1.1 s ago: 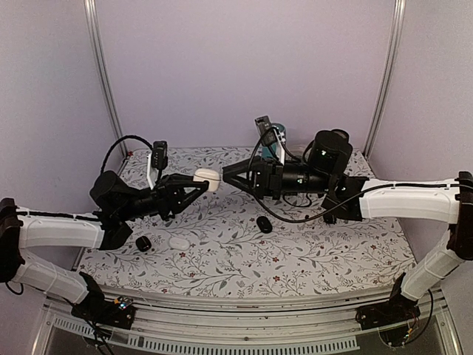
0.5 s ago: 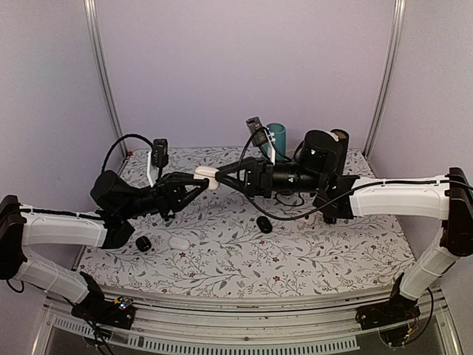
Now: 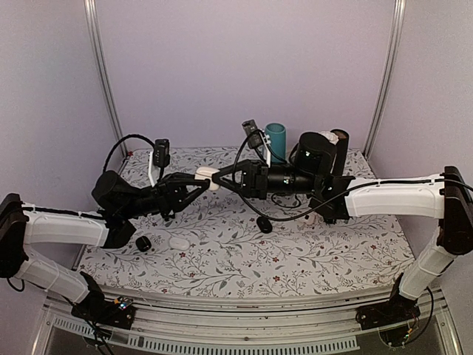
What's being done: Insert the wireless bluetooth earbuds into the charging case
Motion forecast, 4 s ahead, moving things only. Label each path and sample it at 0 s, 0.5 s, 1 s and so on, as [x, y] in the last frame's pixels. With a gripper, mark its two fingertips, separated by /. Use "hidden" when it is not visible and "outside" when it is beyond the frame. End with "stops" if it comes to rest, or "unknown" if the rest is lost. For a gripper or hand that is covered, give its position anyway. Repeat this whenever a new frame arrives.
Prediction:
white earbud charging case: [208, 178] [208, 177] [220, 179] [237, 198] [245, 226] [247, 230] stops
robot's left gripper: [209, 180]/[208, 183] [209, 178]/[207, 182] [203, 171]/[203, 181] [194, 171]/[199, 178] [192, 171]/[198, 178] [192, 171]/[198, 178] [192, 171]/[199, 178] [192, 172]/[199, 179] [190, 175]/[201, 183]
robot's right gripper: [212, 180]/[212, 178] [211, 177]/[212, 176] [226, 177]/[228, 177] [239, 193]/[242, 193] [244, 224]/[248, 224] [246, 224]/[256, 226] [246, 213]/[264, 215] [261, 176]/[285, 178] [302, 153]/[323, 155]

